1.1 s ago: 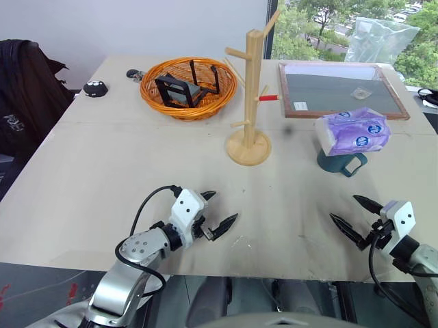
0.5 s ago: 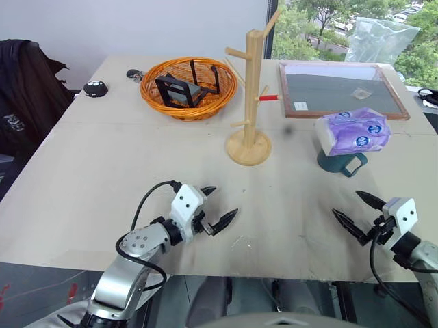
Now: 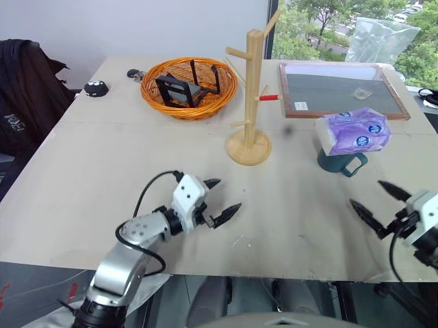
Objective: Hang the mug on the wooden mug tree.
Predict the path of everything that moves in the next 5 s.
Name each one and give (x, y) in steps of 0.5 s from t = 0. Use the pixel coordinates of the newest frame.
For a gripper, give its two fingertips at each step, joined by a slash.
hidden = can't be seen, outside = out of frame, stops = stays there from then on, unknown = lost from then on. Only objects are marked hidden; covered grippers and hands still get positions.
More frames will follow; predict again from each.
purple tissue pack: (353, 131) (355, 128) (357, 124) (384, 156) (427, 213) stops
teal mug with yellow interior: (341, 150) (341, 150) (341, 150) (341, 150) (341, 150) (341, 150) (341, 149) (340, 148) (335, 144) (309, 117) (283, 117)
left gripper: (221, 180)/(242, 203) (235, 165)/(254, 193) (248, 155)/(266, 188) (260, 160)/(274, 195) (273, 174)/(280, 213) (268, 162)/(279, 199) (267, 156)/(282, 190) (265, 151)/(282, 183) (252, 143)/(272, 172) (221, 122)/(248, 145) (210, 126)/(240, 149)
right gripper: (350, 199)/(378, 180) (344, 164)/(372, 146) (332, 134)/(356, 119) (357, 151)/(379, 142) (402, 193)/(426, 191) (360, 175)/(390, 175) (350, 167)/(370, 167) (352, 161)/(360, 158) (353, 146)/(359, 142) (331, 107)/(332, 99) (301, 100)/(301, 94)

